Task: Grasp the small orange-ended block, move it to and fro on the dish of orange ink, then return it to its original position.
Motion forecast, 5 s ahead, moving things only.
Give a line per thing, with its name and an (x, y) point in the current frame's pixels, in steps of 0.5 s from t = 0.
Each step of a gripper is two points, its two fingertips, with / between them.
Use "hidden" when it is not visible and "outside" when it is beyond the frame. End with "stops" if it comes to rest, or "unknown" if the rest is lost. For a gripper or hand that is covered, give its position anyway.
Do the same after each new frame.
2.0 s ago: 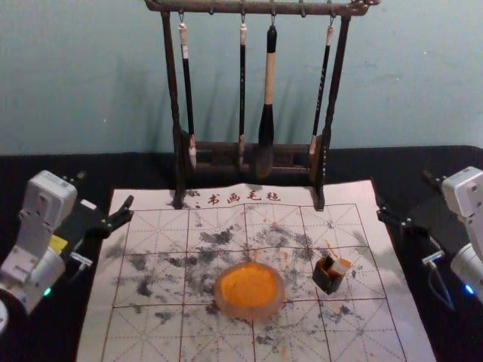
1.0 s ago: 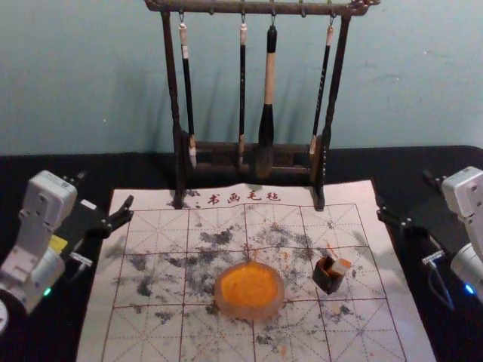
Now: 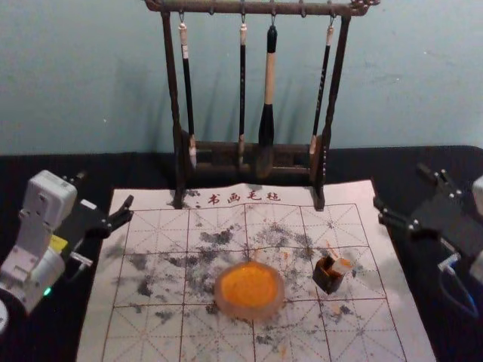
robot's right gripper: (377, 198)/(419, 168) (370, 261)/(401, 218) (359, 284)/(384, 240) (347, 287)/(369, 244) (339, 281)/(362, 239) (335, 276)/(357, 235) (333, 274)/(355, 235) (333, 274)/(355, 235) (333, 274)/(355, 235) (336, 266)/(350, 242) (344, 257)/(347, 251)

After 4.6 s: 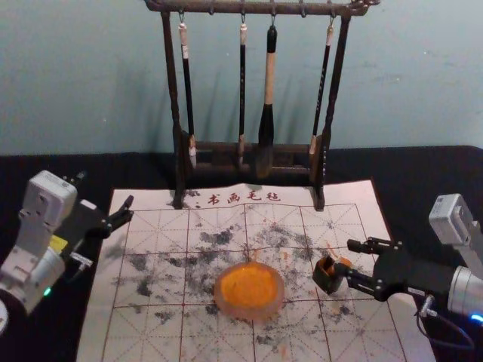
small orange-ended block: (336, 271) (338, 269) (341, 267) (343, 265) (345, 264) (348, 258) (344, 235) (318, 234) (296, 253) (276, 277) (266, 282)
robot's right gripper: (337, 264)/(349, 244) (344, 257)/(347, 252) (344, 257)/(347, 252) (344, 257)/(347, 252) (345, 257)/(348, 251) (352, 251)/(355, 245) (352, 227)/(355, 221) (322, 224)/(325, 218) (291, 248)/(293, 241) (275, 271)/(276, 264) (264, 276)/(265, 269)

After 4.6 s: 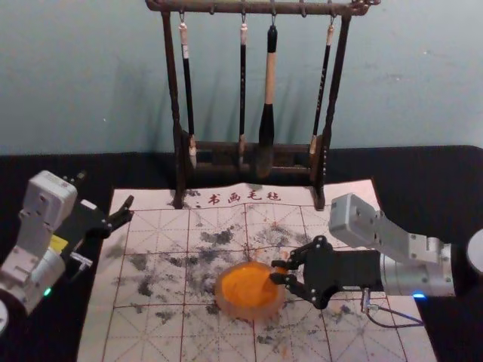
small orange-ended block: (272, 281) (264, 283) (256, 284) (251, 275) (260, 267) (269, 280) (265, 288) (264, 287) (267, 281) (269, 275) (262, 277)
robot's right gripper: (272, 274)/(273, 267) (262, 277)/(263, 271) (254, 279)/(254, 273) (249, 269)/(250, 263) (260, 259)/(261, 252) (269, 272)/(270, 265) (265, 284)/(266, 277) (255, 280)/(255, 273) (255, 267)/(256, 260) (267, 267)/(267, 260) (265, 284)/(265, 277)

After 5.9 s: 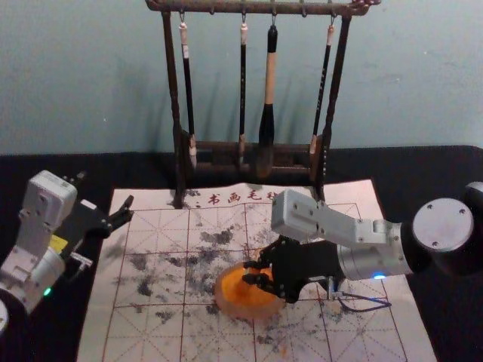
small orange-ended block: (248, 281) (251, 271) (266, 271) (268, 286) (257, 290) (252, 284) (256, 276) (264, 275) (268, 274) (272, 272) (313, 246)
robot's right gripper: (245, 274)/(246, 268) (249, 264)/(250, 257) (263, 263)/(264, 257) (265, 281)/(266, 274) (254, 288)/(254, 281) (248, 279)/(248, 272) (254, 267)/(254, 261) (267, 274)/(267, 267) (268, 280)/(268, 273) (273, 267)/(274, 260) (315, 239)/(317, 232)

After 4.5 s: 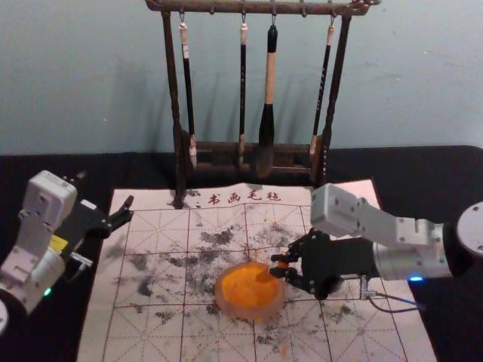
small orange-ended block: (272, 272) (313, 246) (334, 247) (346, 254) (344, 260) (342, 265) (340, 269) (338, 271) stops
robot's right gripper: (273, 267)/(274, 260) (315, 239)/(317, 232) (345, 238)/(346, 231) (349, 251)/(351, 245) (347, 262)/(348, 255) (345, 263)/(346, 257) (339, 268)/(341, 261) (337, 271)/(338, 264) (335, 268)/(336, 262) (336, 268)/(337, 262) (334, 274)/(337, 257)

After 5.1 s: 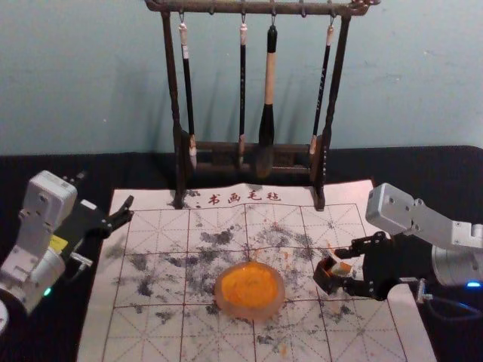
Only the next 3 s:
robot's right gripper: (333, 276)/(337, 255) (330, 288)/(339, 244) (330, 274)/(342, 227) (351, 222)/(376, 182) (375, 251)/(402, 218) (378, 256)/(406, 224) (378, 256)/(406, 224)

